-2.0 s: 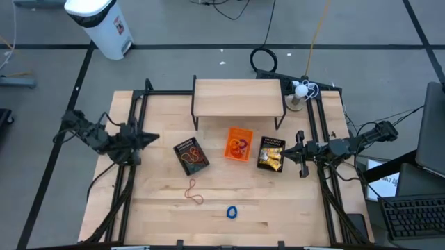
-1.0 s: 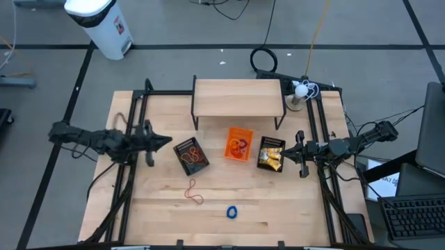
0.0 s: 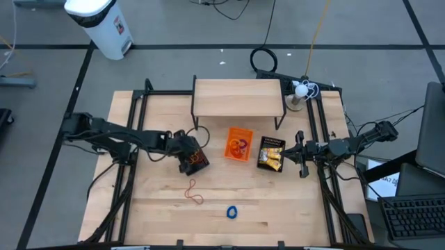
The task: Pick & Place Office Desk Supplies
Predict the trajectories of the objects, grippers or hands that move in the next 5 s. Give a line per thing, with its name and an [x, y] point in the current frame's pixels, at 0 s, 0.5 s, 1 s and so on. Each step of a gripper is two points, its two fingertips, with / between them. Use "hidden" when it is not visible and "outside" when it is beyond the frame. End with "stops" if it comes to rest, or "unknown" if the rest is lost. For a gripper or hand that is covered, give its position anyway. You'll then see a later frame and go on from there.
robot's left gripper: [195, 153]/[195, 153] [194, 153]/[195, 156] [190, 137]/[190, 147] [177, 131]/[177, 131] [172, 135]/[172, 135] [174, 138]/[174, 138] [174, 140]/[174, 140] [176, 144]/[176, 144] [177, 149]/[177, 150] [180, 146]/[180, 146] [176, 144]/[176, 145]
robot's right gripper: [281, 152]/[281, 152] [281, 152]/[281, 152] [281, 153]/[281, 153] [281, 153]/[281, 153] [281, 153]/[281, 153] [281, 153]/[281, 153] [281, 153]/[281, 153] [280, 153]/[280, 153] [281, 153]/[281, 153] [280, 154]/[280, 154] [268, 159]/[268, 158]

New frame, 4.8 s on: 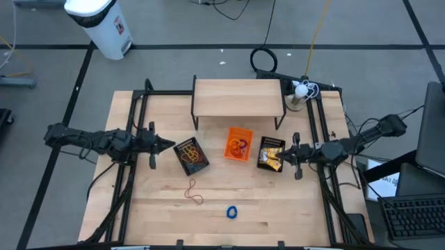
blue hair tie: [232, 212] [232, 212] [232, 212] [232, 212] [232, 211] [232, 194] [259, 169] [279, 157] [270, 154] [248, 149] [239, 144]
robot's right gripper: [277, 154]/[277, 154] [248, 181]/[248, 177] [231, 202]/[229, 190] [231, 209]/[228, 199] [235, 206]/[233, 200] [225, 200]/[225, 199] [265, 157]/[265, 157] [284, 149]/[284, 149] [283, 149]/[283, 148] [249, 145]/[249, 144] [240, 138]/[240, 137]

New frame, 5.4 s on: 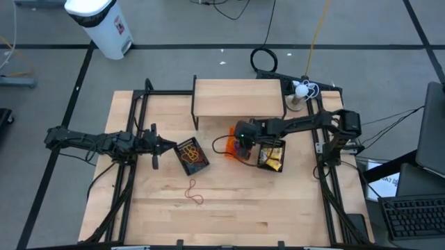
red rubber band: [193, 192] [193, 192] [193, 192] [193, 192] [193, 192] hidden hidden [168, 153] [169, 147] [182, 149] [193, 157]
robot's left gripper: [177, 144]/[177, 144] [177, 145]/[177, 146] [181, 157]/[181, 157] [191, 198]/[189, 202] [193, 190]/[190, 198] [190, 197]/[189, 199] [188, 182]/[188, 182] [170, 156]/[170, 156] [170, 150]/[170, 150] [181, 144]/[181, 144] [196, 154]/[196, 154]
robot's right gripper: [239, 141]/[240, 139] [258, 127]/[259, 121] [286, 135]/[286, 135] [284, 138]/[284, 138] [283, 141]/[283, 141] [283, 141]/[283, 141] [283, 141]/[283, 141] [282, 142]/[282, 142] [281, 143]/[281, 143] stops

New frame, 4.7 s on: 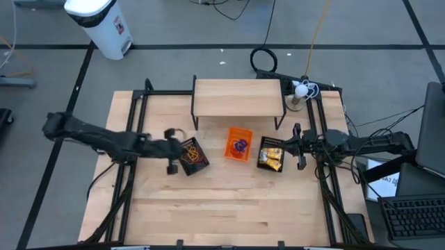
robot's left gripper: [189, 151]/[189, 151] [196, 155]/[197, 157] [191, 149]/[190, 161] [164, 137]/[164, 143] [164, 138]/[164, 139] [164, 138]/[164, 138] [164, 138]/[164, 139] [164, 138]/[164, 139] [164, 138]/[164, 139] [160, 130]/[160, 131] [188, 153]/[188, 153]

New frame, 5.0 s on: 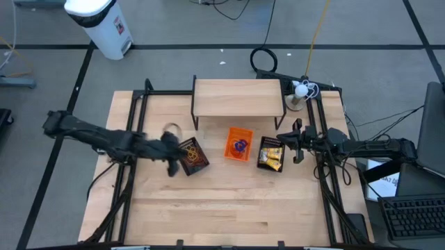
red rubber band: [194, 158] hidden hidden [186, 143] [198, 118] hidden hidden hidden hidden hidden hidden
yellow rubber band: [189, 151] hidden hidden [185, 139] [196, 114] hidden hidden hidden hidden hidden hidden
black basket of rubber bands: [191, 156] [191, 156] [191, 155] [187, 146] [195, 116] [209, 96] [213, 91] [212, 89] [211, 90] stops
robot's left gripper: [188, 153]/[188, 153] [198, 164]/[201, 173] [196, 161]/[199, 171] [191, 165]/[191, 166] [194, 146]/[194, 146] [212, 112]/[212, 112] [216, 109]/[216, 109] [214, 106]/[214, 106] [212, 110]/[212, 110] [211, 107]/[212, 114] [209, 102]/[210, 118]

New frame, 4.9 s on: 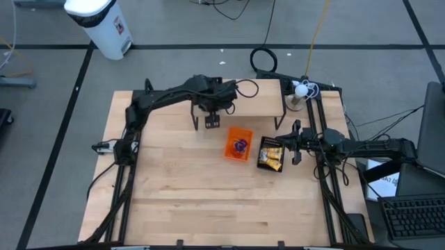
robot's left gripper: [210, 103]/[212, 117] [201, 97]/[203, 110] [190, 140]/[190, 141] [182, 143]/[182, 143] [181, 141]/[181, 141] [181, 141]/[181, 141] stops
robot's right gripper: [275, 139]/[275, 139] [275, 139]/[275, 139] [275, 140]/[275, 140] [274, 141]/[274, 141] [275, 139]/[275, 139] [262, 139]/[262, 139] [236, 155]/[237, 148] [235, 157]/[237, 150] [235, 156]/[237, 150] [236, 155]/[238, 149] [237, 152]/[238, 147]

